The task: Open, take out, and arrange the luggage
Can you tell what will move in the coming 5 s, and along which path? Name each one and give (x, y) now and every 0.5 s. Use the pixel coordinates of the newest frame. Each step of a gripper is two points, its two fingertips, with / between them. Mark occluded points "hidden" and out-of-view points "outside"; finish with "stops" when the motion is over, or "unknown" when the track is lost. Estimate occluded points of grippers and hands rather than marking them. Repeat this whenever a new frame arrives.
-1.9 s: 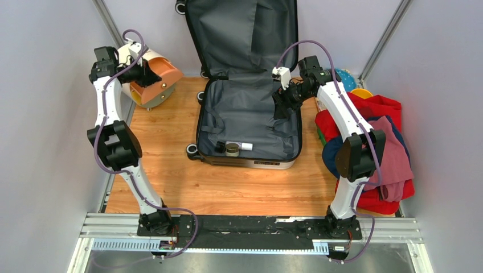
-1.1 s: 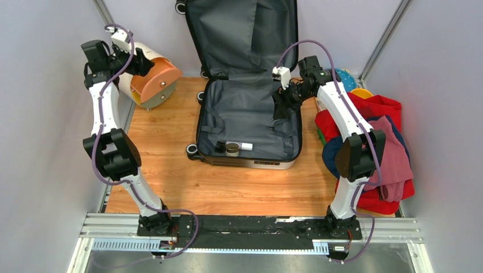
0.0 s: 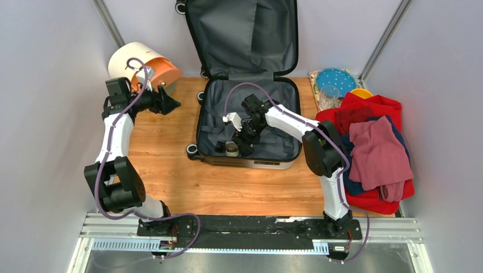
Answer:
small round jar with gold lid: (232, 149) (232, 149) (232, 149) (232, 149) (232, 149) (232, 149) (234, 141) (236, 127) (236, 125) (238, 127) (243, 125)
robot's left gripper: (170, 100)/(180, 103) (171, 104)/(181, 107) (170, 104)/(181, 107) (171, 104)/(181, 107) (172, 108)/(181, 110) (172, 109)/(182, 112) (172, 109)/(182, 112) (178, 112)/(187, 117) (209, 117)/(212, 136) (205, 122)/(214, 134) (201, 114)/(213, 118)
robot's right gripper: (243, 157)/(246, 147) (247, 156)/(248, 153) (249, 146)/(249, 145) (231, 149)/(234, 137) (227, 158)/(230, 143) (228, 154)/(231, 144) (231, 145)/(235, 135) (231, 129)/(237, 121) (230, 131)/(233, 125) (239, 119)/(245, 110) (237, 126)/(244, 117)

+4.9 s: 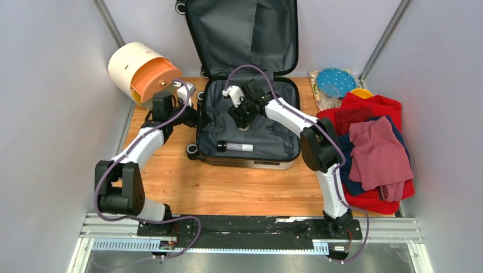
robot's left gripper: (201, 114)/(213, 119) (209, 109)/(221, 113) (230, 118)/(242, 124) (233, 123)/(245, 129) (232, 125)/(243, 130) (234, 123)/(243, 127) (223, 99)/(233, 103) (149, 65)/(163, 64) (137, 72)/(150, 67) (142, 77)/(154, 72) (141, 71)/(156, 66)
robot's right gripper: (238, 126)/(245, 117) (240, 118)/(252, 105) (278, 109)/(294, 99) (284, 110)/(301, 102) (285, 110)/(302, 102) (285, 110)/(302, 102) (283, 112)/(300, 104) (276, 113)/(292, 104) stops

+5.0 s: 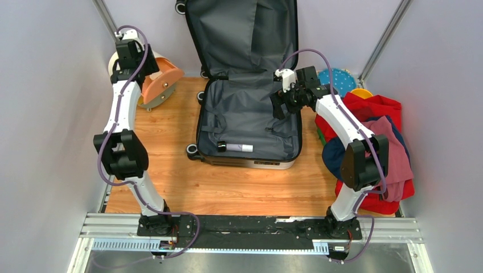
orange drawer: (159, 80) (159, 80) (157, 78) (152, 74) (149, 72) stops
robot's left gripper: (142, 67)/(154, 64) (163, 69)/(163, 69) (162, 81)/(162, 81) (154, 70)/(154, 70) (149, 68)/(152, 67) (158, 65)/(166, 71) (157, 92)/(162, 100) (155, 83)/(159, 91) (157, 84)/(161, 92) (156, 82)/(158, 88) (157, 82)/(159, 86)

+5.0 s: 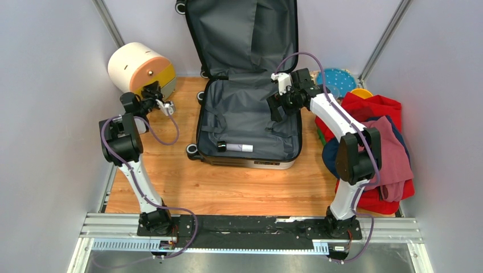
white and lilac cosmetic bottle: (240, 147) (240, 147) (240, 147) (240, 147) (240, 147) (240, 147) (240, 147) (241, 130) (243, 109) (239, 91) (227, 85)
yellow drawer: (155, 84) (156, 86) (159, 89) (161, 93) stops
robot's left gripper: (157, 82)/(159, 86) (159, 87)/(160, 90) (166, 92)/(167, 95) (172, 96)/(173, 99) (176, 98)/(179, 108) (189, 110)/(195, 124) (174, 108)/(187, 117) (171, 111)/(184, 118) (174, 99)/(185, 104) (196, 96)/(204, 97) (207, 88)/(213, 87)
robot's right gripper: (272, 119)/(287, 110) (272, 119)/(287, 110) (272, 119)/(287, 110) (271, 119)/(286, 110) (268, 121)/(282, 112) (242, 140)/(248, 128) (238, 158)/(241, 144) (242, 150)/(243, 146) (251, 127)/(253, 123) (235, 89)/(239, 88) (224, 88)/(227, 87)

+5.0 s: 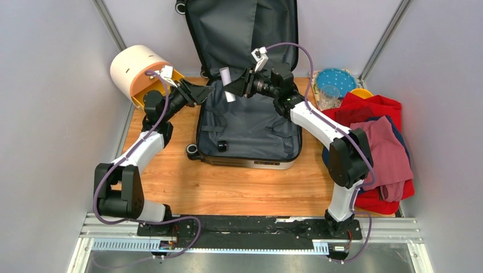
white and lilac cosmetic bottle: (227, 84) (221, 88) (220, 91) (206, 88) (177, 84) (165, 89) hidden hidden hidden hidden hidden
robot's left gripper: (207, 88)/(213, 87) (212, 82)/(218, 81) (217, 83)/(221, 82) (218, 84)/(219, 84) (169, 72)/(175, 74) (167, 79)/(171, 83) (161, 68)/(165, 72) (159, 74)/(164, 78) (161, 74)/(165, 77) (169, 89)/(169, 89) (165, 95)/(165, 95)
robot's right gripper: (224, 88)/(227, 87) (217, 92)/(220, 90) (215, 95)/(217, 94) (217, 97)/(223, 93) (240, 88)/(248, 83) (240, 92)/(248, 87) (243, 96)/(251, 90) stops

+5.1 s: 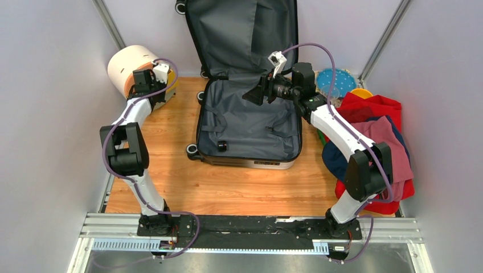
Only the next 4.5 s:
grey-green drawer: (158, 97) (158, 97) (158, 97) (158, 97) (158, 97) (158, 97) (159, 97) (164, 101) (167, 104) (167, 104)
robot's left gripper: (162, 93)/(162, 93) (160, 89)/(164, 91) (164, 97)/(170, 109) (167, 108)/(169, 119) (164, 100)/(166, 109) (163, 95)/(164, 102) (165, 100)/(165, 100) (173, 106)/(173, 107) (181, 110)/(182, 119) (175, 120)/(177, 130)
robot's right gripper: (243, 96)/(251, 91) (245, 96)/(253, 91) (246, 96)/(255, 91) (246, 98)/(255, 93) (247, 101)/(255, 96) (247, 102)/(255, 97) (246, 101)/(254, 97) (245, 101)/(254, 97) (245, 102)/(254, 97) (245, 115)/(252, 108)

